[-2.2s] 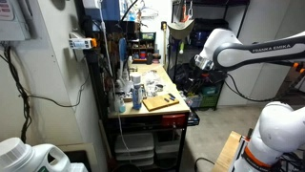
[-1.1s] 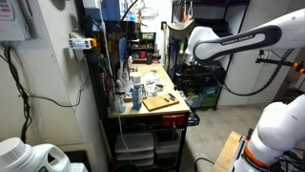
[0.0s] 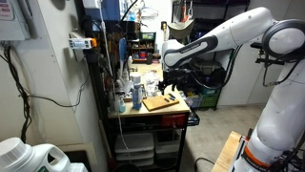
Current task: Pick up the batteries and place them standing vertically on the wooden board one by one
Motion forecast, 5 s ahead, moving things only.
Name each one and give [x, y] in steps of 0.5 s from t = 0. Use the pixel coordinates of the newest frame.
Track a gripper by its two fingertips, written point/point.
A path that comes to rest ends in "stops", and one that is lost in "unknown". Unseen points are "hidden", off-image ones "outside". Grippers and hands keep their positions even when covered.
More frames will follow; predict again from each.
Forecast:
dark battery: [166, 100] [166, 100] [166, 100] [166, 100] [166, 100] [166, 100] [166, 100] [166, 100] [165, 100] [164, 99] [160, 95]
gripper: [173, 91]/[164, 95] [172, 91]/[163, 94] [174, 94]/[165, 98] [170, 96]/[162, 100] [170, 97]/[163, 100] [169, 97]/[162, 100] [168, 98]/[162, 100] [166, 99]/[163, 100] [165, 99]/[164, 100] [164, 98]/[162, 99] [160, 93]/[159, 93]

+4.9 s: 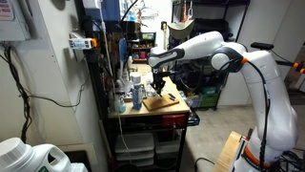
dark battery: [160, 95] [163, 93] [166, 92] [167, 92] hidden hidden hidden hidden hidden hidden hidden
gripper: [160, 93]/[159, 94] [164, 91]/[162, 92] [167, 89]/[165, 90] [165, 88]/[164, 89] [164, 88]/[162, 88] [165, 89]/[164, 89] [165, 89]/[163, 89] [164, 89]/[162, 89] [164, 90]/[162, 90] [163, 90]/[161, 90] [162, 92]/[160, 91]

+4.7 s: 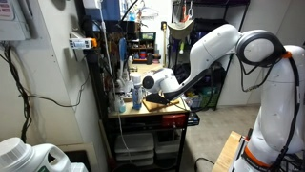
gripper: [162, 90]/[161, 90] [161, 93]/[159, 93] [160, 94]/[158, 93] [160, 95]/[157, 94] [163, 94]/[154, 92] [163, 86]/[153, 86] [164, 84]/[153, 83] [164, 84]/[153, 83] [169, 83]/[158, 86] [173, 86]/[163, 89] [176, 88]/[166, 91]

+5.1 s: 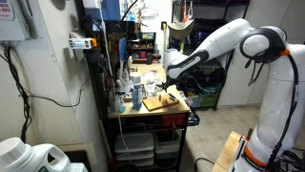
dark battery: [172, 99] [172, 99] [172, 99] [172, 99] [171, 98] [171, 96] [170, 93] [169, 93] hidden hidden hidden
gripper: [176, 89]/[167, 92] [177, 94]/[168, 96] [176, 96]/[169, 99] [174, 97]/[170, 98] [172, 98]/[171, 98] [172, 93]/[170, 94] [170, 91]/[168, 92] [169, 90]/[167, 91] [170, 92]/[168, 92] stops

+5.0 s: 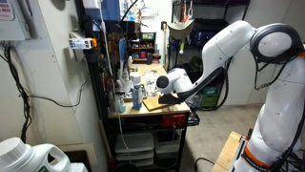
gripper: [172, 92]/[170, 92] [169, 94]/[167, 94] [169, 94]/[167, 93] [169, 96]/[167, 95] [169, 96]/[167, 95] [168, 96]/[166, 96] [167, 96]/[165, 95] stops

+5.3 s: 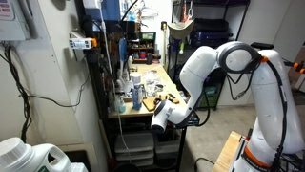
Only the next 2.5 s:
gripper: [168, 97]/[160, 96] [169, 97]/[158, 96] [167, 94]/[156, 93] [170, 90]/[159, 90] stops

